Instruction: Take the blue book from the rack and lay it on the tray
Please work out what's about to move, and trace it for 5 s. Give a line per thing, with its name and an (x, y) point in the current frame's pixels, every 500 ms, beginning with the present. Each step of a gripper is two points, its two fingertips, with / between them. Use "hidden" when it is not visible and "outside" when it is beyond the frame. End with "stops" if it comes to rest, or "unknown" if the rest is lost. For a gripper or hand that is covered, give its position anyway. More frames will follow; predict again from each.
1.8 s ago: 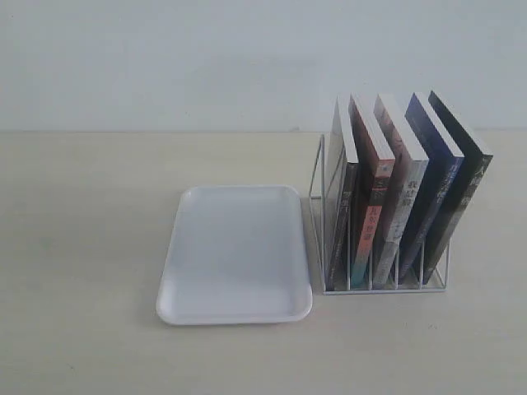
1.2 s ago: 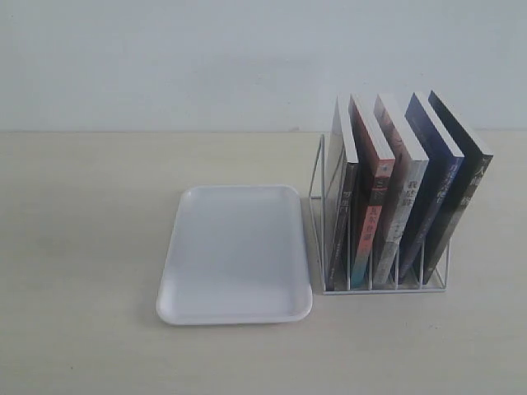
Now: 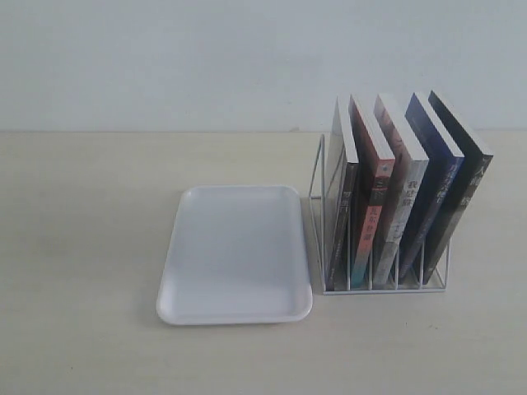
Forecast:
grey-white book: (396, 188) (396, 188) (396, 188) (396, 188) (396, 188) (396, 188) (396, 188) (396, 188) (397, 188) (402, 144) (412, 60)
robot's right gripper: outside outside outside outside outside (394, 81)/(397, 81) (379, 122)/(417, 114) (377, 138)/(413, 130) (379, 168)/(396, 164) (385, 142)/(403, 138) outside

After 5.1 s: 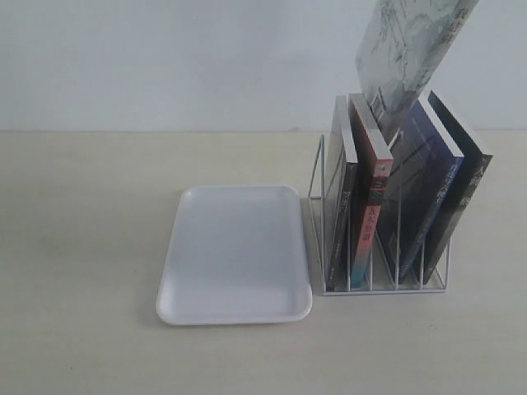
grey-white book: (414, 41) (414, 40) (414, 39) (415, 39) (416, 42) (417, 62) (421, 103) (414, 146) (405, 168) (400, 180) (400, 185)
robot's right gripper: outside outside outside outside outside outside (410, 10)/(431, 6) (397, 104)/(416, 100) (383, 131)/(401, 127) (376, 143)/(393, 139) (363, 138)/(397, 128)

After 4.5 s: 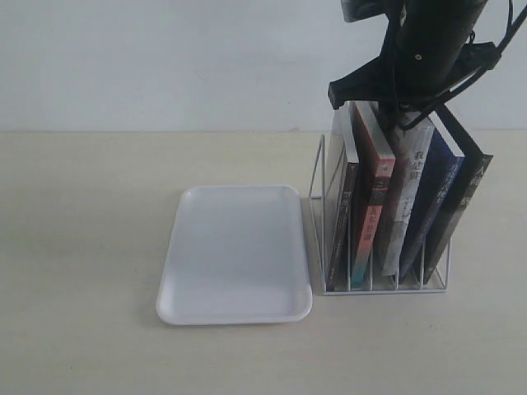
blue book: (427, 185) (427, 185) (427, 185) (427, 185) (427, 185) (427, 185) (419, 185) (407, 186) (393, 187) (396, 187) (424, 184)
grey-white book: (400, 180) (400, 185) (400, 189) (399, 191) (399, 191) (399, 191) (391, 191) (381, 190) (370, 190) (372, 189) (394, 188)
thin dark grey book: (340, 189) (340, 189) (340, 189) (340, 189) (340, 189) (340, 189) (341, 96) (342, 72) (343, 71) (350, 70) (367, 69)
red and teal book: (368, 189) (368, 189) (368, 189) (368, 189) (368, 189) (368, 189) (359, 190) (351, 191) (343, 191) (345, 191) (361, 188)
black book: (450, 185) (450, 185) (450, 185) (450, 185) (450, 185) (450, 185) (443, 185) (431, 186) (419, 186) (421, 186) (446, 184)
white wire rack: (380, 216) (380, 216) (380, 217) (380, 217) (380, 217) (380, 217) (374, 217) (370, 216) (367, 214) (368, 213) (377, 216)
robot's right gripper: (376, 143)/(393, 139) (363, 138)/(397, 128) (356, 77)/(398, 75) (304, 119)/(344, 118) (307, 135)/(346, 136) (317, 192)/(353, 193) (332, 136)/(342, 136) (354, 31)/(367, 32) (356, 43)/(369, 43) (377, 49)/(390, 50) (380, 46)/(393, 47)

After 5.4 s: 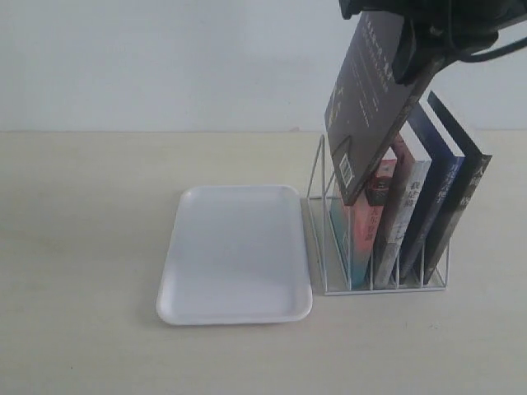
thin dark grey book: (375, 103) (361, 140) (352, 140) (342, 140) (338, 156) (336, 171) (336, 175) stops
robot's right gripper: (390, 93)/(403, 92) (368, 140)/(380, 139) (354, 170)/(365, 168) (340, 131)/(351, 130) (335, 157)/(345, 155) (319, 164)/(353, 159) (428, 40)/(428, 40) (478, 111)/(478, 110) (450, 141)/(451, 141) (425, 146)/(458, 142) (415, 171)/(445, 168)

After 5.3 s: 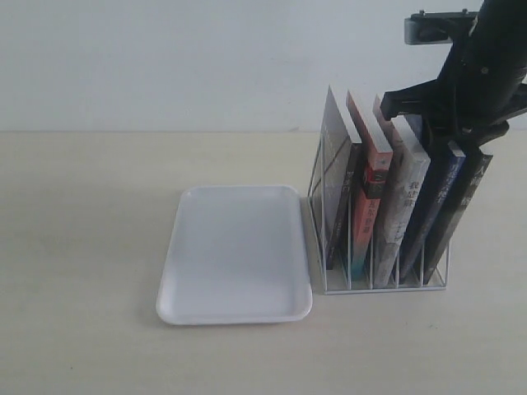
blue book: (429, 185) (429, 181) (443, 31) (449, 12) (270, 23) (212, 152) (216, 169) (220, 186) (225, 195) (233, 202) (235, 248)
robot's right gripper: (414, 177)/(443, 175) (425, 174)/(436, 173) (454, 6)/(466, 6) outside outside (239, 143)/(242, 131) (232, 184)/(233, 173) (230, 193)/(229, 182) (248, 211)/(247, 201) (258, 239)/(259, 202) (261, 264)/(272, 222)

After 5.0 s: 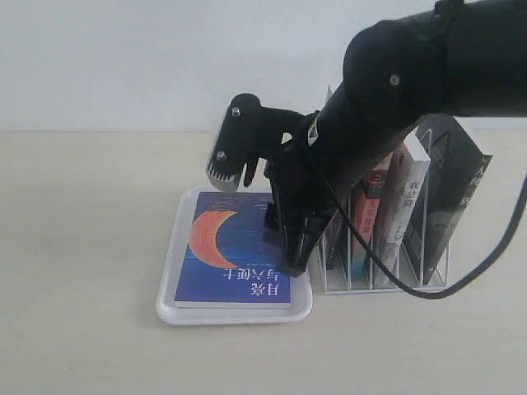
robot's right gripper: (264, 266)/(274, 223) (244, 227)/(245, 227) (244, 227)/(244, 226) (237, 208)/(237, 208) (258, 49)/(258, 49) outside outside outside outside outside outside

